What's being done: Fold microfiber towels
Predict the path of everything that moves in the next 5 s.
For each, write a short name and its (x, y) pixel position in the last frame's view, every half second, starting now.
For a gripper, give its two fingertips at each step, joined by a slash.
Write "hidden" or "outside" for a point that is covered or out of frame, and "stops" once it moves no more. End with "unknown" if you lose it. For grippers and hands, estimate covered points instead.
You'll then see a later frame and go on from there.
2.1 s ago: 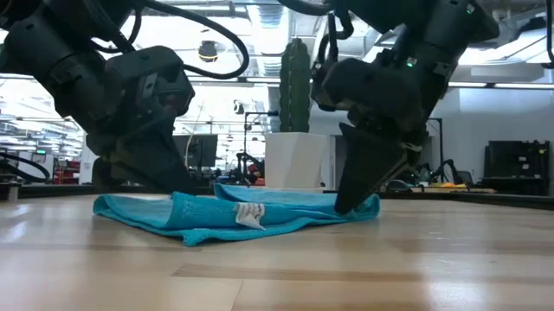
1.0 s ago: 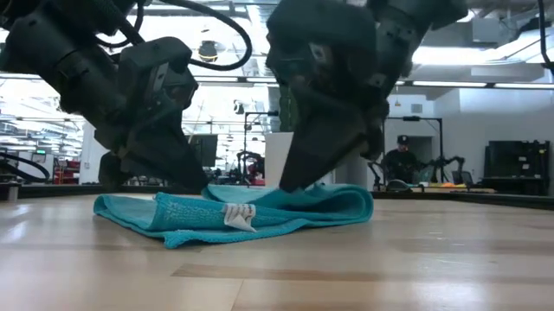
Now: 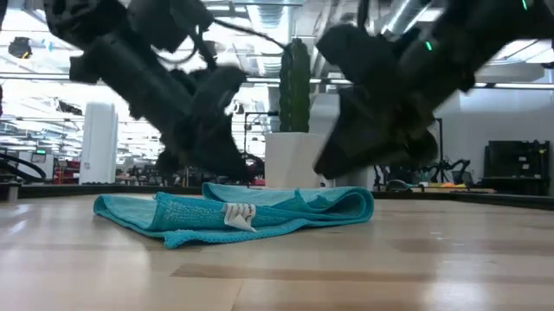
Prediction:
robot's left gripper: (252, 179)/(252, 179) (244, 204)/(244, 204) (259, 175)/(259, 175) (245, 175)/(245, 175) (216, 203)/(216, 203) (208, 201)/(208, 201) (222, 145)/(222, 145) (169, 82)/(169, 82) (133, 102)/(133, 102) (136, 103)/(136, 103) (140, 102)/(140, 102)
robot's right gripper: (312, 166)/(323, 172) (338, 210)/(347, 213) (310, 186)/(320, 193) (311, 218)/(321, 225) (314, 222)/(324, 228) (322, 223)/(332, 229) (314, 123)/(321, 140) (253, 20)/(255, 42) (102, 97)/(140, 117) (158, 204)/(176, 187) (196, 260)/(205, 230)

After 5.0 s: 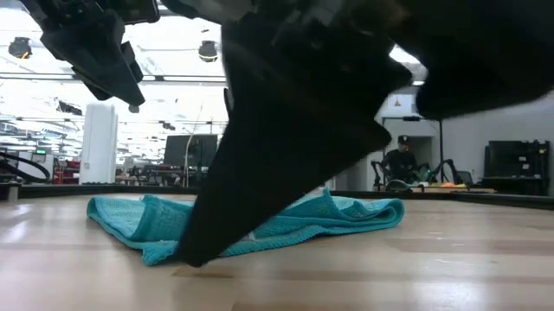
robot's left gripper: (140, 102)/(140, 102) (141, 102)/(141, 102) (144, 103)/(144, 103) (113, 160)/(113, 160) (89, 164)/(72, 165) (107, 177)/(46, 188) (112, 147)/(54, 149) (129, 172)/(85, 177) (123, 204)/(82, 212) (89, 223)/(72, 226) (87, 218)/(87, 218)
robot's right gripper: (196, 260)/(205, 230) (116, 183)/(149, 173) (166, 300)/(183, 256) (203, 295)/(208, 282) (204, 298)/(209, 285) (201, 298)/(207, 286) (191, 294)/(199, 283) (181, 291)/(191, 281) (174, 290)/(185, 280) (174, 289)/(185, 279) (174, 257)/(176, 256)

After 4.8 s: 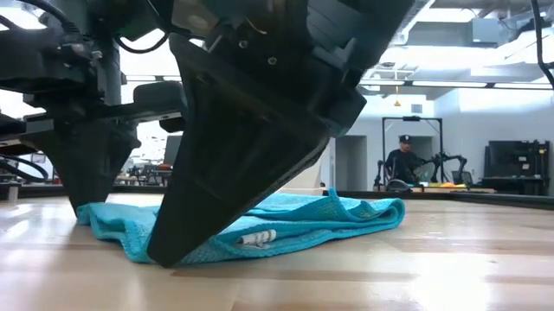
turquoise microfiber towel: (235, 225) (265, 206) (296, 194) (322, 188) (325, 198) (325, 200) (325, 206) (322, 201) stops
robot's left gripper: (84, 231)/(83, 231) (112, 177)/(112, 177) (194, 147)/(194, 147) (233, 145)/(233, 145) (244, 150)/(244, 150) (257, 151)/(257, 151) (247, 185)/(247, 185) (249, 185)/(249, 185) (251, 184)/(251, 184) (270, 167)/(267, 170) (267, 145)/(263, 145)
robot's right gripper: (173, 288)/(184, 279) (202, 144)/(203, 145) (324, 132)/(325, 134) (377, 137)/(378, 138) (390, 172)/(391, 172) (410, 198)/(411, 197) (400, 195)/(402, 192) (390, 170)/(398, 164) (406, 169)/(413, 161) (400, 123)/(408, 118) (336, 60)/(353, 72)

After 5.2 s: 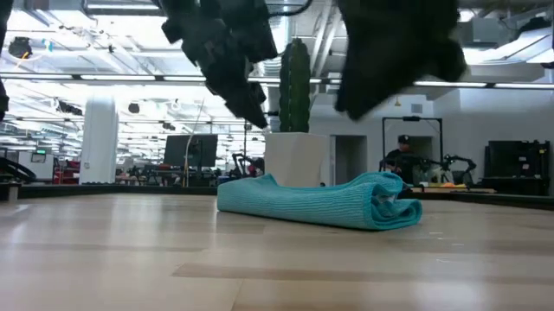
turquoise microfiber towel: (323, 202) (322, 204) (333, 206) (335, 206) (334, 208) (336, 208) (323, 205) stops
robot's left gripper: (263, 126)/(258, 119) (276, 183)/(276, 183) (284, 193)/(284, 193) (270, 173)/(270, 173) (253, 190)/(253, 190) (249, 209)/(249, 209) (263, 162)/(263, 162) (287, 204)/(287, 204) (288, 196)/(288, 196) (283, 122)/(283, 122) (269, 83)/(269, 83)
robot's right gripper: (336, 102)/(351, 111) (371, 188)/(372, 188) (397, 208)/(398, 208) (342, 114)/(342, 114) (332, 220)/(334, 221) (342, 216)/(343, 217) (335, 141)/(337, 142) (374, 186)/(376, 187) (410, 215)/(412, 216) (414, 135)/(439, 160) (388, 131)/(431, 163)

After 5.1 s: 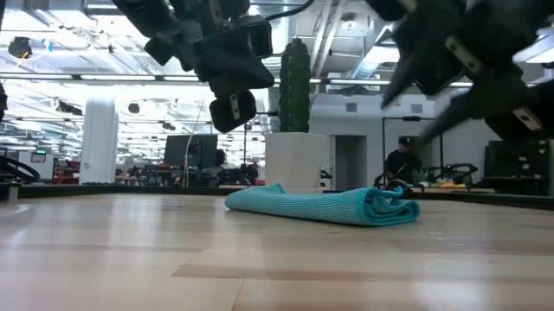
turquoise microfiber towel: (324, 206) (324, 206) (324, 206) (324, 206) (322, 206) (293, 206) (290, 198) (292, 193) (300, 195) (294, 194) (288, 193)
robot's left gripper: (269, 81)/(269, 81) (280, 91)/(280, 91) (267, 127)/(267, 127) (270, 133)/(273, 128) (268, 131)/(271, 125) outside (176, 42)/(179, 27) (203, 163)/(217, 155) (222, 193)/(238, 185) (196, 174)/(215, 162) (174, 210)/(203, 194)
robot's right gripper: (387, 116)/(425, 150) (392, 104)/(420, 133) (400, 146)/(441, 167) (375, 196)/(429, 220) (377, 222)/(409, 234) (378, 216)/(381, 217) (340, 167)/(342, 168) (359, 164)/(361, 165) (368, 163)/(371, 165) (360, 161)/(363, 162) (353, 160)/(357, 161)

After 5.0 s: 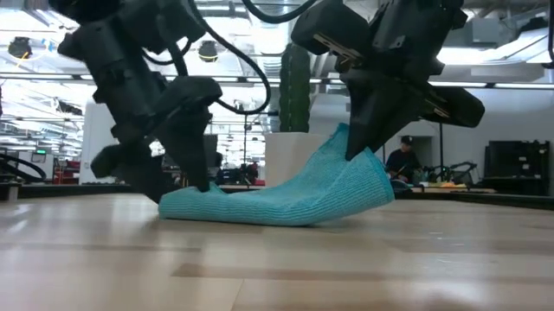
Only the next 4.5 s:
turquoise microfiber towel: (288, 193) (272, 190) (279, 191) (256, 184) hidden hidden hidden hidden hidden hidden
robot's left gripper: (174, 210)/(203, 194) (187, 217)/(219, 193) (210, 230)/(230, 213) (223, 175)/(223, 175) (179, 8)/(179, 6) outside outside outside outside outside
robot's right gripper: (353, 160)/(357, 161) (336, 155)/(341, 158) (328, 152)/(332, 155) (358, 133)/(367, 138) (416, 88)/(442, 103) (416, 103)/(441, 115) (413, 111)/(435, 120) (410, 110)/(429, 118) (409, 110)/(428, 118) (384, 101)/(406, 113)

